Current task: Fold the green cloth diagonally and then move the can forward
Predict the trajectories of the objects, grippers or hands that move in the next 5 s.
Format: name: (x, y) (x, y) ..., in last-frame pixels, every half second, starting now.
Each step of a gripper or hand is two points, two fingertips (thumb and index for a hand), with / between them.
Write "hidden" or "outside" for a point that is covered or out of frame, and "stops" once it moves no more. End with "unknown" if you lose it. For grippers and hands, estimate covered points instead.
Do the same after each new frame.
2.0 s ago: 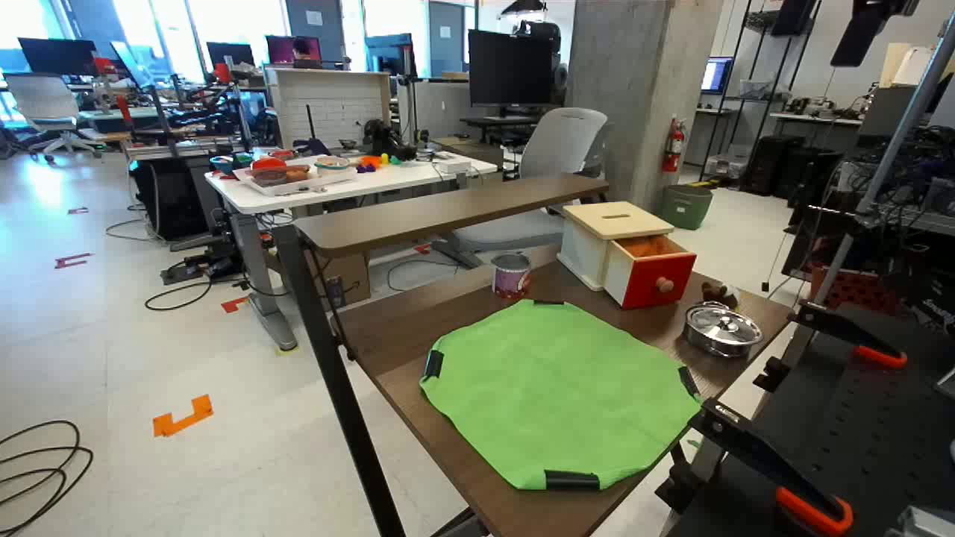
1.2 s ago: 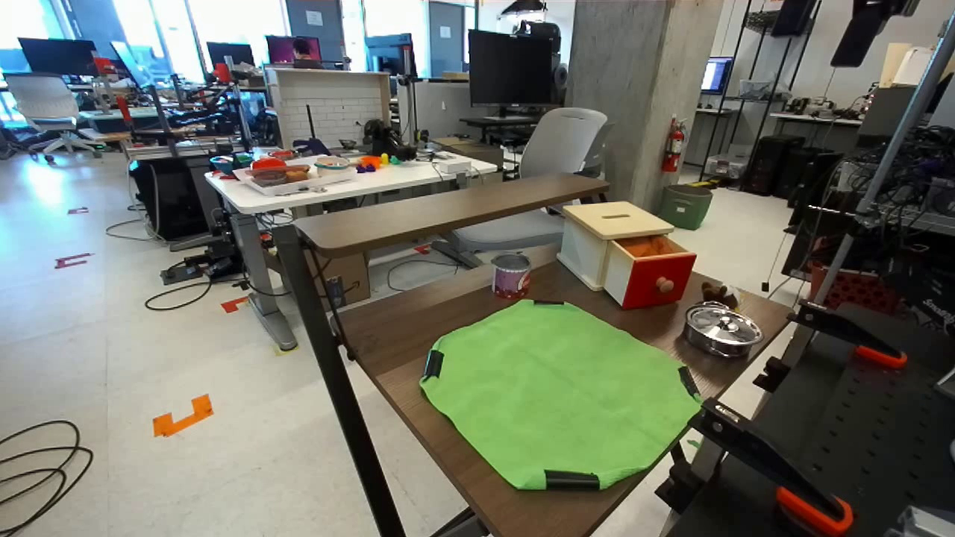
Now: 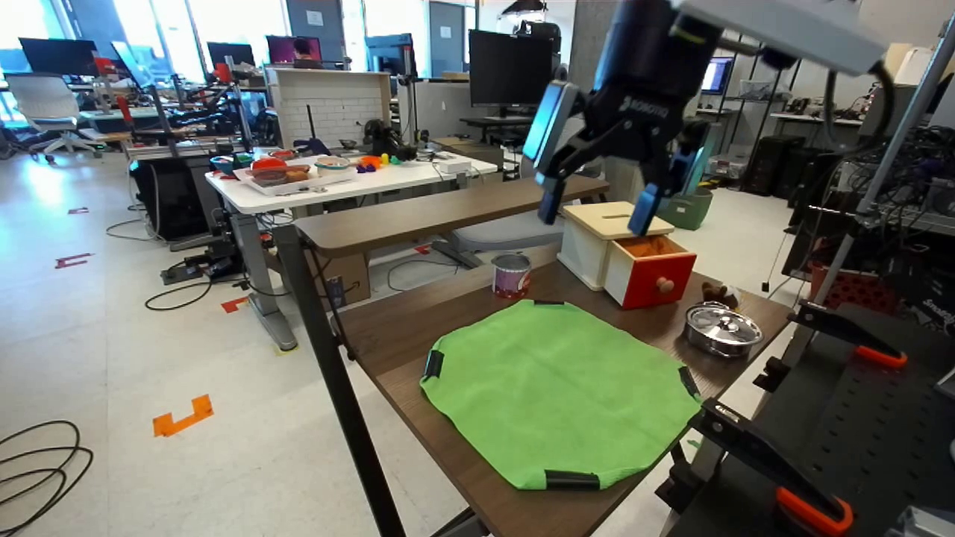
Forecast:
gripper: (634, 230)/(551, 220) (589, 260)/(505, 250) (591, 280)/(510, 276) (535, 303)/(457, 299) (502, 332)/(429, 330) (475, 357)/(403, 358) (468, 358)/(403, 358) (449, 368)/(424, 369) (436, 364)/(433, 364) (446, 342)/(443, 342) (516, 335)/(513, 335)

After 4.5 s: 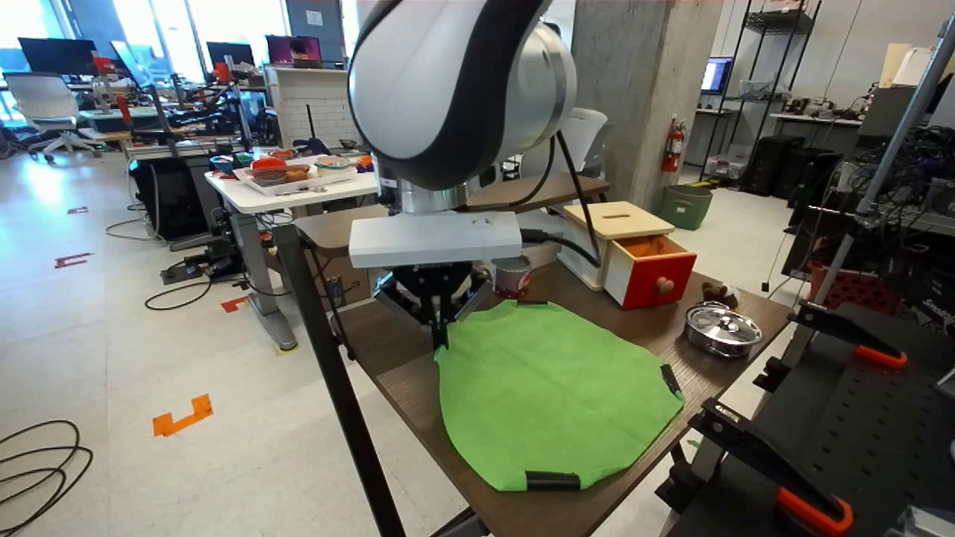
green cloth: (552, 394) (562, 395) (571, 397) (579, 398) stops
purple and red can: (510, 276) (510, 276) (510, 276) (510, 276) (510, 276) (510, 276) (510, 276) (510, 276) (508, 276) (499, 276) (489, 280)
human hand: outside outside outside outside outside (945, 240)/(925, 255) (930, 247)/(906, 263) (918, 256)/(894, 272) (914, 262)/(891, 278) (943, 244)/(923, 259) outside
gripper: (443, 343)/(440, 344) (511, 334)/(508, 334) (581, 355)/(578, 355) (618, 355)/(579, 363) (619, 306)/(550, 317) (593, 232)/(537, 246) (550, 241)/(498, 255) (533, 253)/(484, 262) (526, 262)/(479, 269) (516, 267)/(480, 272) (507, 267)/(470, 273)

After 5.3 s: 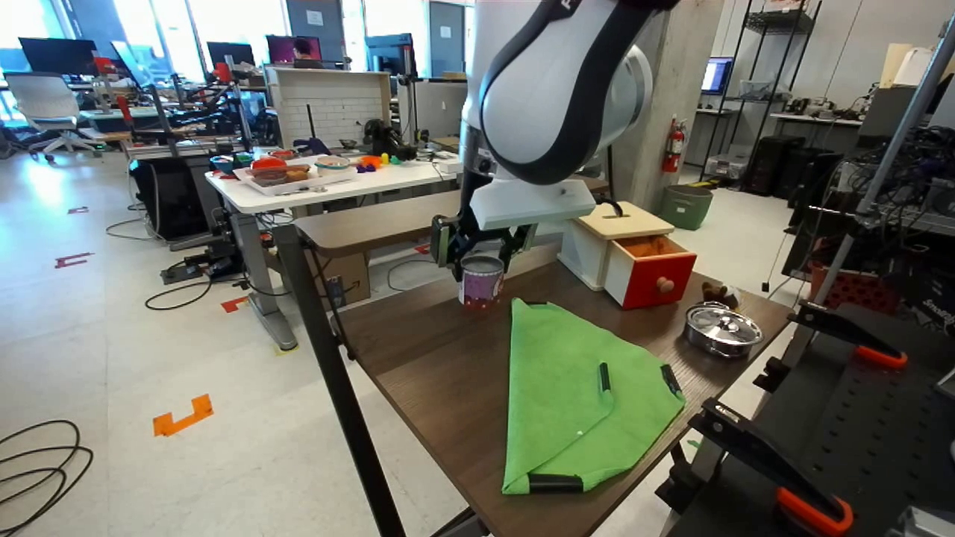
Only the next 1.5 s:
purple and red can: (480, 283) (457, 334) (449, 372) (451, 373)
gripper: (500, 270)/(459, 279) (477, 314)/(431, 333) (471, 349)/(423, 375) (482, 343)/(423, 375)

